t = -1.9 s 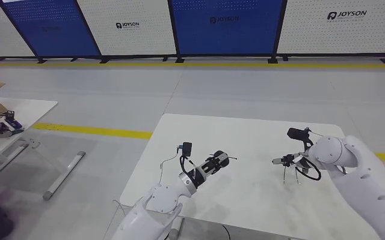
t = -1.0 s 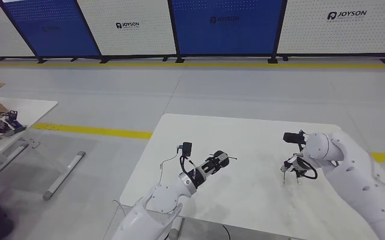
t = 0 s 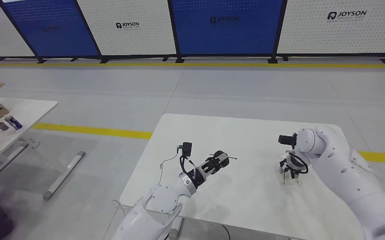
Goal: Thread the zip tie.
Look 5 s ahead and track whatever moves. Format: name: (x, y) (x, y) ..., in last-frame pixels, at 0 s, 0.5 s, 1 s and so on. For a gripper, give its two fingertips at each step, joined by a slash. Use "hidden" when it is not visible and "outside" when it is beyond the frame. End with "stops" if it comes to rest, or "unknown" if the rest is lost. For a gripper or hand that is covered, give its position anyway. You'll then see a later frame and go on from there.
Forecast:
black zip tie: (285, 172) (285, 172) (285, 171) (287, 166) (287, 159) (280, 151) (277, 148) (275, 148) (269, 150) stops
robot's right gripper: (277, 172)/(291, 174) (282, 174)/(285, 174) (282, 172)/(283, 172) (281, 163)/(281, 163) (287, 162)/(287, 162) (273, 146)/(273, 146) (273, 146)/(273, 146) (273, 146)/(273, 146) (262, 151)/(263, 151) stops

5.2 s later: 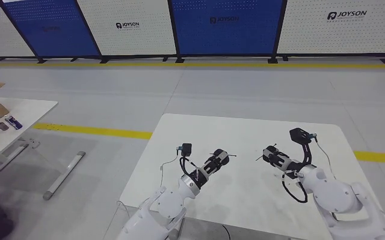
black zip tie: (266, 152) (264, 151) (261, 150) (257, 150) (253, 150) (250, 150) (251, 149) (251, 149) (250, 149) (248, 150) (246, 150)
robot's right gripper: (262, 151)/(263, 151) (260, 149)/(260, 149) (257, 147)/(257, 147) (251, 147)/(251, 147) (249, 148)/(249, 148) (246, 148)/(246, 148) stops

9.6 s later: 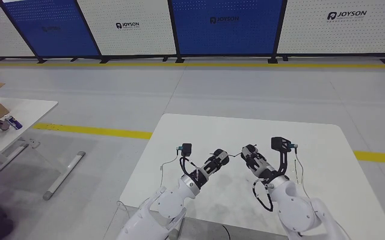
robot's right gripper: (242, 148)/(242, 148) (238, 150)/(238, 150) (238, 149)/(238, 149) (241, 148)/(241, 148) (242, 149)/(243, 149) (241, 149)/(242, 149) (240, 149)/(240, 149) (239, 150)/(239, 150) (235, 152)/(236, 152) (236, 149)/(251, 155) (237, 150)/(247, 154)

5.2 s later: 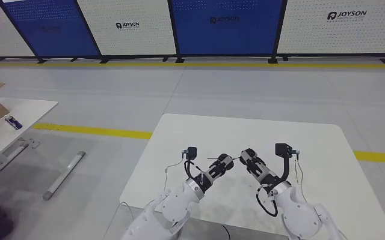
black zip tie: (241, 157) (237, 156) (233, 156) (230, 155) (230, 155) (230, 155) (232, 156) (229, 158) (229, 158) (231, 157) (234, 157)
robot's right gripper: (241, 151)/(242, 152) (239, 153)/(239, 153) (235, 150)/(246, 154) (234, 151)/(251, 157) (234, 151)/(251, 157) (234, 152)/(254, 157) (237, 154)/(238, 154) (235, 155)/(235, 155) (236, 156)/(236, 156) stops

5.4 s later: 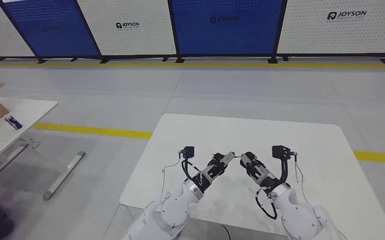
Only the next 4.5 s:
black zip tie: (224, 155) (224, 156) (226, 155) (226, 154) (223, 151) (221, 149) (220, 148) (221, 149) (223, 151) (224, 153)
black zip tie: (236, 157) (238, 157) (238, 156) (238, 155) (236, 152) (234, 149) (233, 147) (234, 149) (236, 151) (237, 154)
robot's left gripper: (223, 156)/(234, 153) (223, 154)/(232, 151) (228, 151)/(229, 151) (228, 151)/(229, 151) (229, 152)/(229, 152) (224, 146)/(224, 146) (223, 144)/(223, 144) (223, 146)/(223, 146) (225, 146)/(225, 146) (226, 149)/(226, 149)
robot's right gripper: (241, 155)/(241, 155) (242, 155)/(242, 155) (242, 154)/(242, 154) (242, 154)/(242, 154) (242, 154)/(242, 154) (238, 154)/(254, 158) (241, 156)/(263, 165) (236, 157)/(266, 159) (232, 159)/(261, 159) (233, 158)/(250, 157)

